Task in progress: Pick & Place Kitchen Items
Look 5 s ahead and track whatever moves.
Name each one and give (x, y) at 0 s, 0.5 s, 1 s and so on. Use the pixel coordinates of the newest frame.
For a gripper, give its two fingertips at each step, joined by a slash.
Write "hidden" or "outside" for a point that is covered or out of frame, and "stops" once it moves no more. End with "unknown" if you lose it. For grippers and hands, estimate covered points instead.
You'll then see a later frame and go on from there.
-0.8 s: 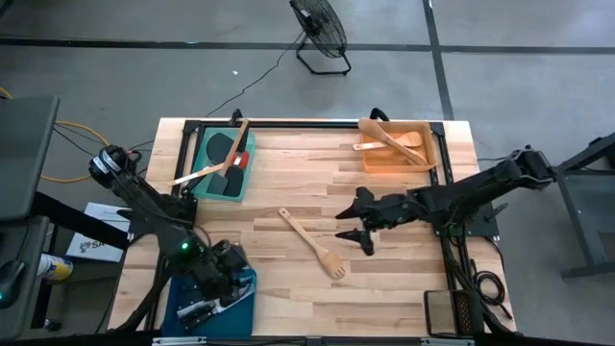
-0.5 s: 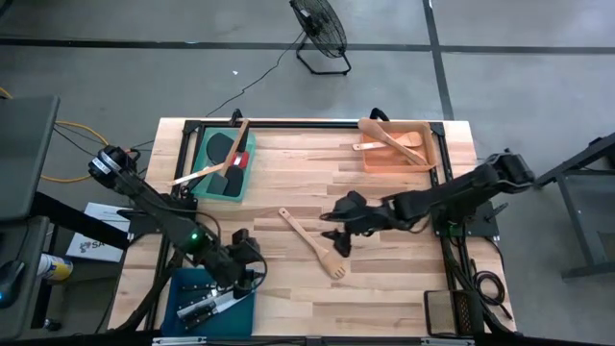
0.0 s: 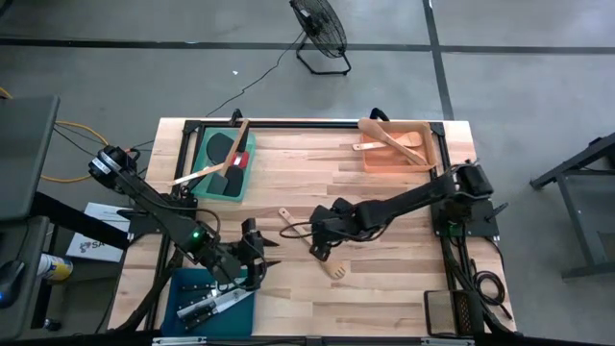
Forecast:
wooden fork spatula: (313, 244) (313, 244) (313, 244) (313, 244) (314, 242) (325, 237) (348, 199) (379, 164) (395, 149) (394, 144) (392, 135)
robot's left gripper: (279, 247)/(281, 262) (279, 244)/(282, 259) (279, 244)/(281, 259) (278, 244)/(281, 259) (278, 244)/(280, 259) (278, 245)/(280, 261) (277, 246)/(280, 261) (282, 236)/(286, 251) (303, 200)/(306, 214) (295, 197)/(297, 210) (275, 185)/(277, 198)
robot's right gripper: (314, 238)/(322, 224) (309, 239)/(318, 226) (308, 244)/(317, 231) (311, 246)/(319, 235) (318, 244)/(320, 241) (330, 236)/(331, 233) (353, 199)/(355, 196) (381, 163)/(382, 160) (401, 149)/(402, 146) (401, 148)/(403, 145) (393, 138)/(396, 136)

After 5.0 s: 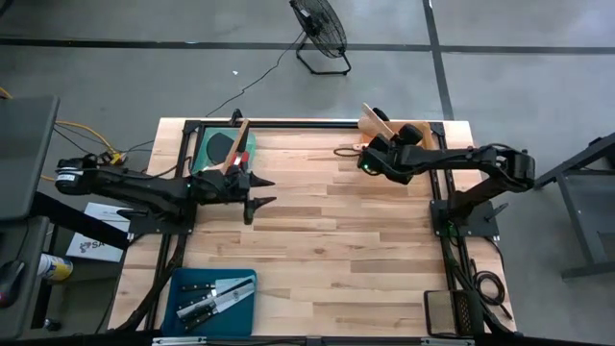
robot's left gripper: (275, 185)/(277, 198) (265, 190)/(265, 204) (263, 193)/(262, 207) (263, 194)/(263, 208) (263, 196)/(262, 210) (263, 197)/(262, 210) (263, 197)/(262, 210) (262, 197)/(261, 210) (258, 182)/(261, 194) (253, 176)/(256, 188) (245, 176)/(248, 187)
robot's right gripper: (393, 138)/(396, 136) (391, 136)/(393, 133) (388, 136)/(391, 133) (387, 136)/(389, 133) (392, 139)/(393, 136) (394, 144)/(396, 140) (394, 145)/(397, 140) (385, 163)/(389, 159) (377, 192)/(378, 188) (379, 196)/(379, 196) (383, 195)/(383, 195)

